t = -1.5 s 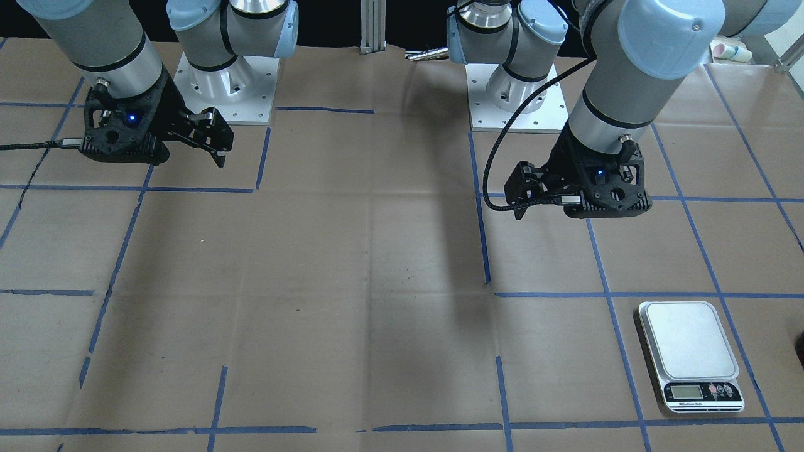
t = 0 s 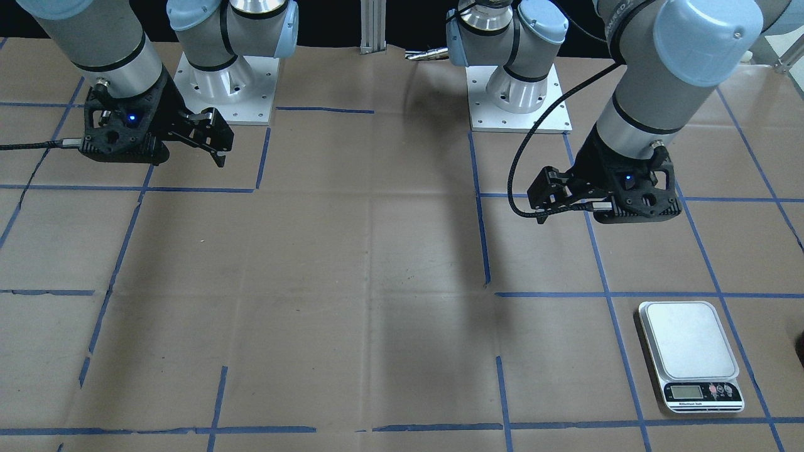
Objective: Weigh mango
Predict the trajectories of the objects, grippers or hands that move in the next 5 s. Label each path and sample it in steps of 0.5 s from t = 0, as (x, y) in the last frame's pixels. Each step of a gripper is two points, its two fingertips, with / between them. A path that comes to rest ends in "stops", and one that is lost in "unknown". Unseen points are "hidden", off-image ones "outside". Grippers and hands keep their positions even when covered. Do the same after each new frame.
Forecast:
robot's left gripper: (598, 217)/(541, 219) (710, 242)/(655, 239) outside/(784, 292) outside outside outside outside outside/(788, 363) (732, 350)/(701, 344) (715, 337)/(684, 331) (715, 348)/(685, 341)

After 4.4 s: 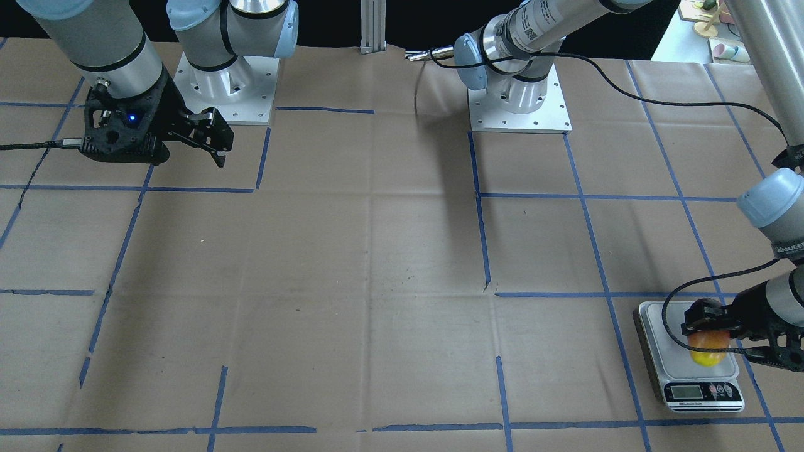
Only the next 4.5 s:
robot's left gripper: (714, 336)/(683, 330) (717, 349)/(687, 342) (708, 342)/(677, 335) (722, 338)/(677, 328) (717, 298)/(665, 293) (608, 244)/(551, 242) (577, 224)/(520, 224) (595, 216)/(537, 218) stops

